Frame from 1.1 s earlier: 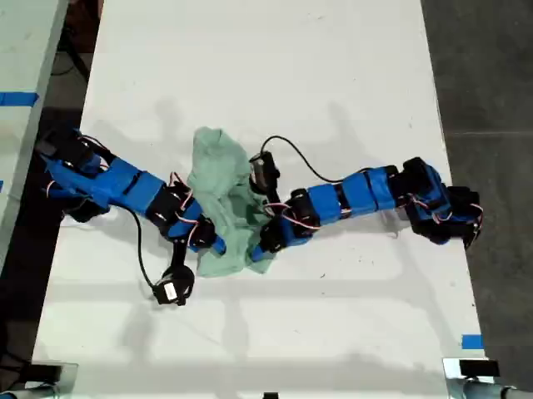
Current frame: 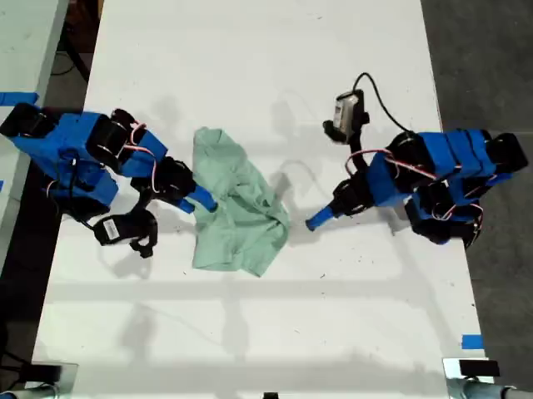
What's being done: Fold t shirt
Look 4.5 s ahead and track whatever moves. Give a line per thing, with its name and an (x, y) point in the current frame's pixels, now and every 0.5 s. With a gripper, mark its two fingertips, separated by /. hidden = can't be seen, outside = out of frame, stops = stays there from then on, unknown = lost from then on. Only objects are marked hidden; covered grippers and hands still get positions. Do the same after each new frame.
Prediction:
light green t-shirt: (233, 211) (233, 211) (232, 211) (231, 216) (231, 225) (230, 234) (231, 230) (232, 216) stops
robot's left gripper: (199, 211)/(211, 210) (196, 246)/(213, 250) (213, 258)/(215, 258) (220, 269)/(221, 269) (221, 273)/(221, 273) (218, 283)/(218, 283) (207, 225)/(207, 225) (172, 167)/(188, 158) (137, 151)/(137, 149) (183, 210)/(184, 209)
robot's right gripper: (333, 212)/(314, 218) (296, 235)/(275, 246) (282, 243)/(262, 255) (279, 255)/(260, 268) (271, 258)/(266, 260) (269, 268)/(268, 269) (250, 220)/(247, 222) (272, 149)/(240, 154) (353, 153)/(352, 153) (372, 223)/(370, 223)

